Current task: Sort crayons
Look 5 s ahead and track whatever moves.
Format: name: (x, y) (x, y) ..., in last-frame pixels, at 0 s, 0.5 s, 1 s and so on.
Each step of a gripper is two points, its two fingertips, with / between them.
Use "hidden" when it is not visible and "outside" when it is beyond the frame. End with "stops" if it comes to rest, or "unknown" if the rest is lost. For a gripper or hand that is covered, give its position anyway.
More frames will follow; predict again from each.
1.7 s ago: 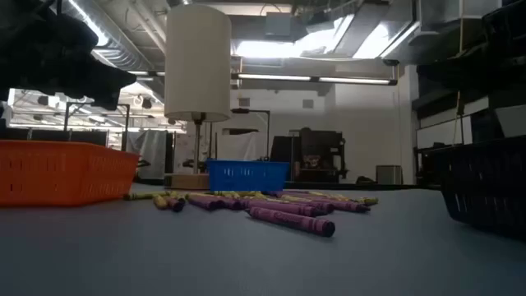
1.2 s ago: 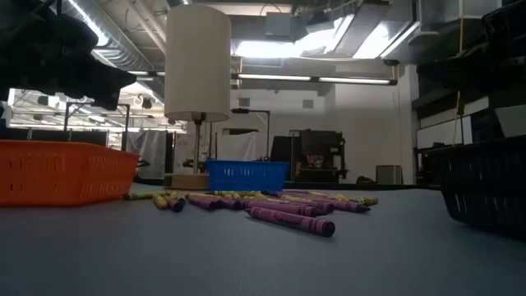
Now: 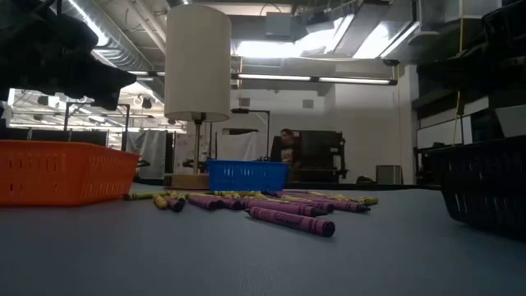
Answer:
yellow-green crayon: (362, 201) (362, 201) (362, 201) (362, 201) (362, 201) (362, 201) (362, 201) (362, 201) (364, 201) (364, 201) (378, 203)
robot's left gripper: (133, 76)/(133, 76) (133, 76)/(133, 76) (142, 72)/(142, 72) (142, 63)/(142, 63) stops
robot's right gripper: (420, 69)/(419, 69) (425, 41)/(425, 41) (436, 6)/(426, 17) outside/(393, 12) (372, 102)/(362, 105) (380, 168)/(365, 163) (386, 196)/(368, 188) (382, 210)/(363, 200) (386, 212)/(368, 204) (389, 214)/(370, 205) (387, 201)/(365, 194)

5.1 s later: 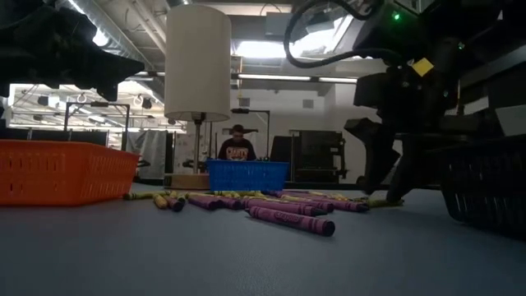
yellow-green crayon: (381, 203) (385, 203) (387, 203) (387, 202) (372, 178) (348, 113) (454, 83) hidden hidden hidden hidden
robot's left gripper: (142, 65)/(142, 65) (142, 65)/(142, 65) (142, 65)/(142, 65) (142, 65)/(142, 65) (142, 65)/(142, 65) (142, 65)/(142, 65) (142, 66)/(142, 66) (142, 66)/(142, 66) (141, 65)/(141, 65) (141, 63)/(141, 63) (148, 35)/(140, 25)
robot's right gripper: (391, 203)/(369, 195) (399, 208)/(378, 202) (394, 210)/(381, 207) (386, 208)/(383, 208) (369, 186)/(367, 185) (350, 113)/(348, 115) (474, 80)/(468, 86) outside outside outside outside

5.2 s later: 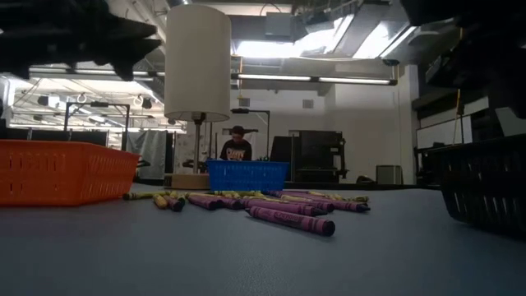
yellow crayon: (197, 197) (197, 197) (197, 197) (197, 197) (197, 197) (191, 197) (186, 197) stops
orange-yellow crayon: (159, 201) (159, 201) (159, 201) (159, 201) (159, 201) (143, 201) (112, 203) (98, 204) stops
purple crayon: (173, 203) (173, 203) (173, 203) (173, 203) (173, 203) (169, 203) (150, 204) (134, 205) stops
purple crayon: (201, 201) (201, 201) (201, 201) (201, 201) (201, 201) (199, 201) (192, 202) (189, 202) (186, 202) (182, 203) (178, 203)
yellow crayon: (180, 199) (180, 199) (180, 199) (180, 199) (180, 199) (173, 198) (166, 199) (164, 199) (161, 199) (156, 199) (151, 199)
robot's left gripper: (164, 40)/(157, 29) (217, 77)/(213, 68) (247, 136)/(242, 132) (228, 180)/(221, 179) (211, 191)/(205, 190) (210, 195)/(204, 196) (212, 194)/(205, 195) (222, 180)/(214, 181) (206, 188)/(198, 189) (191, 199)/(182, 200) (191, 199)/(182, 201)
robot's right gripper: outside (493, 108)/(463, 123) (472, 95)/(445, 113) (470, 93)/(443, 112) (469, 93)/(443, 112) (469, 93)/(443, 112) (459, 95)/(435, 112) (458, 95)/(435, 112) (453, 96)/(431, 112) stops

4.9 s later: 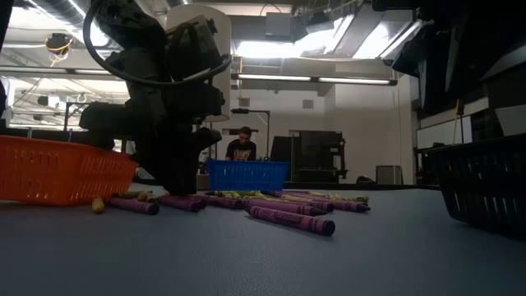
yellow crayon: (182, 197) (183, 197) (184, 197) (192, 172) (146, 134) (94, 133) hidden hidden hidden hidden hidden
robot's left gripper: (191, 199)/(182, 201) (190, 200)/(182, 201) (186, 201)/(185, 201) (195, 176)/(194, 176) (148, 130)/(147, 130) (77, 131)/(73, 130) (80, 132)/(69, 129) (86, 132)/(68, 128) stops
robot's right gripper: (453, 96)/(430, 112) (453, 96)/(430, 113) (453, 96)/(430, 113) (451, 95)/(429, 111) (433, 87)/(414, 105) (350, 82)/(349, 89) (336, 80)/(337, 88) (344, 127)/(340, 128) (358, 151)/(349, 148) (358, 181)/(349, 176) (368, 203)/(358, 196)

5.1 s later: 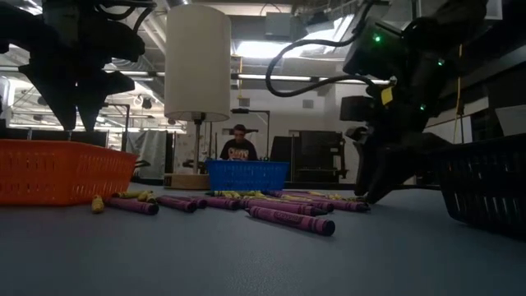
yellow-green crayon: (347, 199) (351, 200) (357, 201) (361, 201) (356, 185) (343, 137) (399, 88) (491, 69) hidden hidden hidden
robot's left gripper: (89, 131)/(72, 127) (90, 131)/(72, 127) (90, 131)/(72, 127) (90, 131)/(73, 127) (101, 128)/(84, 123) (101, 128)/(85, 123) (101, 128)/(85, 123) (102, 128)/(86, 123) (102, 128)/(86, 123) (131, 115)/(117, 109) (203, 71)/(198, 64)
robot's right gripper: (368, 204)/(358, 197) (377, 206)/(364, 201) (380, 207)/(368, 204) (376, 206)/(372, 205) (366, 193)/(363, 192) (348, 128)/(346, 130) (423, 89)/(417, 93) outside outside outside outside/(506, 99)

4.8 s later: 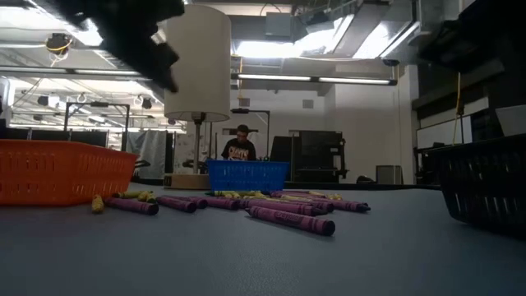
yellow-green crayon: (232, 194) (232, 194) (232, 194) (232, 194) (232, 194) (232, 194) (232, 194) (233, 194) (235, 194) (237, 194) (242, 178)
robot's left gripper: (180, 88)/(172, 81) (209, 85)/(206, 80) (212, 155)/(211, 157) (218, 180)/(219, 183) (220, 181)/(221, 183) (219, 182)/(221, 183) (220, 192)/(221, 195) (219, 196)/(219, 198) (218, 198)/(218, 198) (218, 196)/(218, 196) (223, 182)/(223, 182)
robot's right gripper: outside (506, 90)/(471, 102) (478, 94)/(449, 102) (477, 93)/(449, 101) (477, 93)/(449, 101) (477, 93)/(449, 101) (477, 93)/(448, 101) (468, 90)/(441, 99) (467, 90)/(441, 98) (449, 91)/(426, 97) (385, 81)/(372, 80)

